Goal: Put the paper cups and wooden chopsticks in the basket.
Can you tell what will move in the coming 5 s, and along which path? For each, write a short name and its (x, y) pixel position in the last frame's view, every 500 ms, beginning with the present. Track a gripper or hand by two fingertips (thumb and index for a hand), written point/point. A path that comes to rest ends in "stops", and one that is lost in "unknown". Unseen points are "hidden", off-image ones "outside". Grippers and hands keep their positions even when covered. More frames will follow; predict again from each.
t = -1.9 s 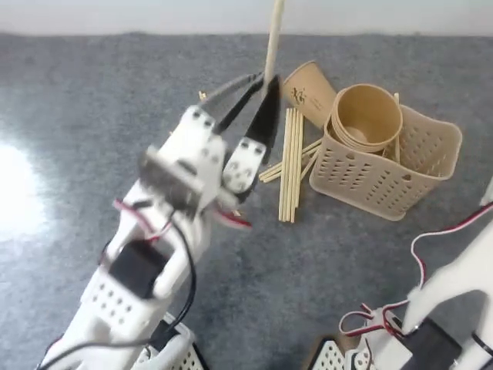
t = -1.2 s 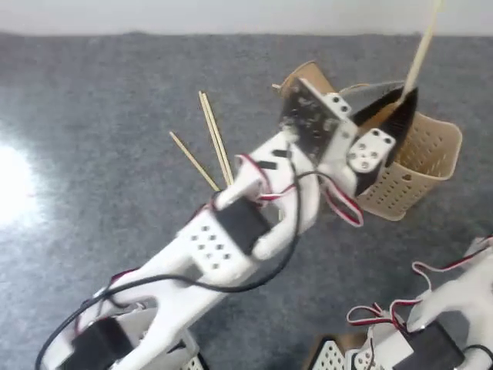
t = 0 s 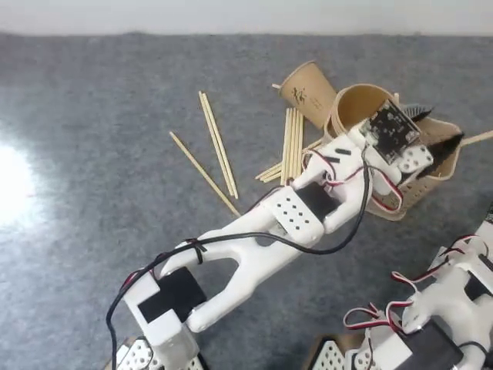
wooden chopstick: (451, 146) (431, 160) (429, 151) stops
left gripper: (433, 109)/(465, 133) (405, 88)/(446, 116) (174, 55)/(233, 77) (136, 111)/(163, 118) (119, 158)/(128, 155) (127, 179)/(136, 177) (133, 192)/(142, 190) (138, 194)/(146, 192) stops
right gripper: outside outside outside outside (403, 219)/(430, 214) (331, 203)/(356, 191) (286, 187)/(310, 172) (279, 169)/(307, 157) (279, 162)/(303, 154) (280, 159)/(298, 154) (279, 162)/(297, 157)

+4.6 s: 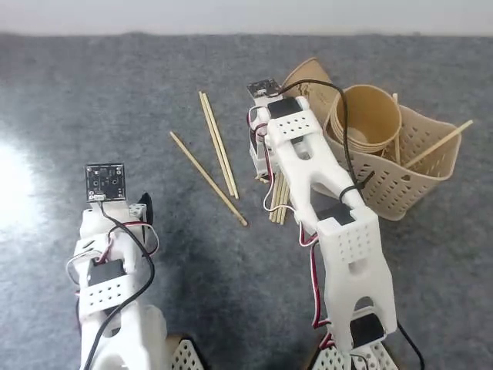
wooden chopstick: (283, 166) (282, 168) (281, 170) (279, 172) (278, 173) (277, 175) (272, 170) (263, 156) (256, 135) (256, 88) (380, 55)
wooden chopstick: (287, 166) (286, 169) (284, 171) (283, 172) (282, 173) (280, 173) (277, 169) (269, 157) (263, 138) (262, 89) (386, 55)
wooden chopstick: (279, 164) (277, 168) (275, 171) (274, 174) (274, 175) (274, 175) (273, 175) (272, 173) stops
right gripper: (280, 158)/(297, 154) (278, 162)/(297, 157) (276, 167)/(296, 160) (275, 170)/(294, 163) (275, 171)/(290, 165) (274, 172)/(286, 168) (273, 169)/(282, 166) (270, 160)/(280, 156) (270, 149)/(280, 145) (282, 133)/(292, 128) (384, 102)/(397, 101)

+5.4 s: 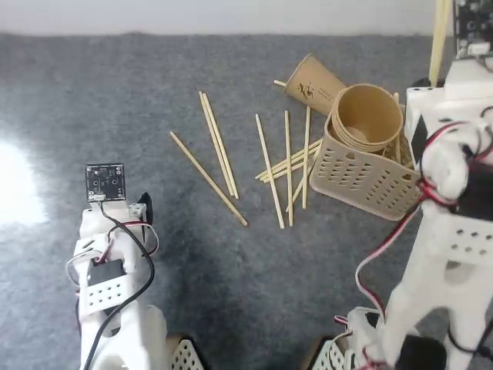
wooden chopstick: (437, 46) (440, 56) (449, 73) (439, 112) (428, 151) (422, 174) hidden (422, 174) (422, 174) hidden (422, 174)
wooden chopstick: (441, 46) (445, 55) (454, 70) (438, 112) (422, 154) (412, 179) hidden hidden hidden (387, 170) (387, 170)
right gripper: (424, 79)/(438, 80) (426, 98)/(439, 100) (433, 111)/(447, 115) (429, 124)/(449, 128) (425, 137)/(452, 141) (432, 135)/(464, 140) (414, 119)/(454, 122) (341, 139)/(380, 129) (320, 161)/(352, 141) (394, 165)/(428, 159) (436, 176)/(465, 178)

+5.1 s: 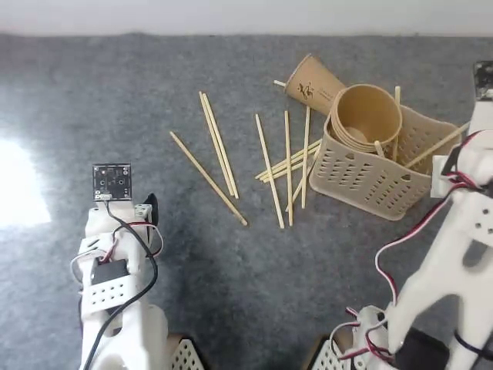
beige plastic basket: (385, 160) (385, 159) (386, 157) (385, 153) (384, 148) (384, 150) (387, 150) (398, 153) (414, 162) (421, 164) (421, 164)
stack of paper cups: (367, 119) (367, 118) (368, 117) (368, 114) (367, 108) (366, 110) (369, 111) (381, 116) (400, 125) (408, 127) (408, 127)
wooden chopstick: (430, 150) (429, 147) (427, 144) (426, 139) (426, 133) (425, 135) (429, 133) (441, 135) (459, 149) (462, 153) (462, 153)
wooden chopstick: (422, 174) (428, 164) (433, 153) (436, 144) (435, 138) (434, 140) (438, 138) (450, 141) (467, 155) (472, 160) (472, 160)
wooden chopstick: (387, 170) (388, 168) (389, 167) (389, 162) (388, 156) (387, 159) (392, 158) (406, 162) (423, 172) (431, 175) hidden
wooden chopstick: (289, 168) (289, 168) (288, 168) (287, 167) (283, 166) (277, 166) stops
wooden chopstick: (397, 134) (397, 133) (397, 131) (396, 127) (395, 121) (394, 123) (396, 123) (407, 127) (425, 138) (434, 141) (434, 141)
right gripper: (442, 179)/(470, 181) (440, 176)/(467, 178) (439, 173)/(464, 175) (438, 166)/(463, 168) (438, 155)/(463, 157) (432, 151)/(459, 151) (437, 148)/(456, 145) (455, 148)/(465, 147) (469, 157)/(479, 156) (470, 154)/(491, 160) (341, 99)/(387, 92)

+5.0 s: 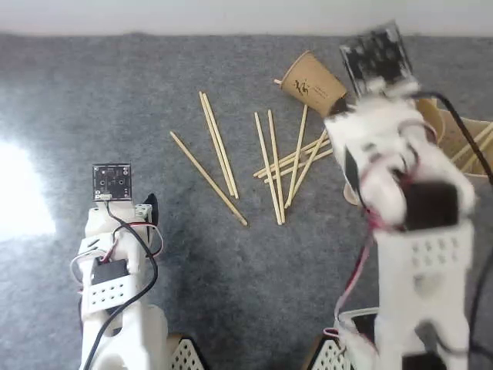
brown paper cup: (313, 83) (313, 83) (314, 83) (316, 84) (319, 85) (324, 96) (330, 135) (330, 141) (330, 144) (330, 143) (324, 137)
wooden chopstick: (298, 153) (298, 153) (298, 153) (300, 153) (302, 154) (299, 159) (310, 184) (318, 185) stops
wooden chopstick: (324, 97) (324, 97) (324, 97) (326, 98) (328, 99) (328, 106) (324, 113) stops
wooden chopstick: (311, 157) (311, 157) (311, 157) (313, 159) (317, 162) (321, 166) (326, 178) stops
wooden chopstick: (305, 148) (305, 148) (305, 148) (305, 148) (305, 149) (308, 152) (313, 164) stops
wooden chopstick: (311, 150) (311, 150) (311, 150) (311, 151) (311, 151) (313, 154) (316, 167) stops
wooden chopstick: (316, 158) (316, 158) (316, 158) (316, 158) (316, 158) (316, 159) (319, 170) stops
right gripper: (341, 99)/(387, 92) (312, 69)/(346, 63) (301, 68)/(337, 63) (297, 66)/(332, 62) (298, 63)/(332, 59) (303, 79)/(334, 71) (308, 119)/(337, 107) (314, 115)/(341, 100) (323, 130)/(345, 112) (329, 132)/(344, 119) (331, 126)/(338, 120)
human hand: outside outside (295, 365)/(287, 342) (302, 366)/(294, 345) (315, 368)/(307, 349) outside outside outside outside outside outside

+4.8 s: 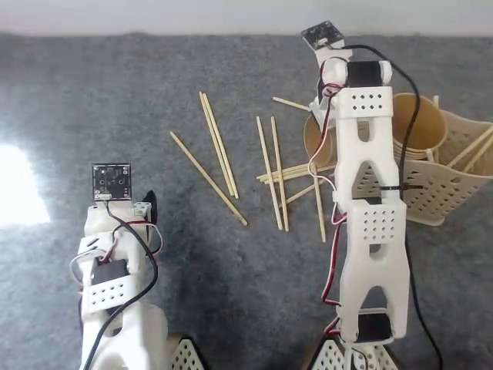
brown paper cup: (330, 140) (314, 131) (312, 95) (333, 80) (381, 96) (411, 103) (429, 106) (441, 110) (426, 115) hidden hidden
wooden chopstick: (317, 186) (314, 185) (298, 188) (293, 189) stops
right gripper: (334, 129)/(340, 123) (328, 120)/(335, 114) (336, 88)/(344, 84) (368, 63)/(376, 61) (417, 81)/(426, 80) (448, 101)/(456, 101) (469, 113)/(476, 113) (481, 121)/(491, 123) (449, 115)/(474, 117) (391, 96)/(429, 93) (338, 107)/(376, 92)

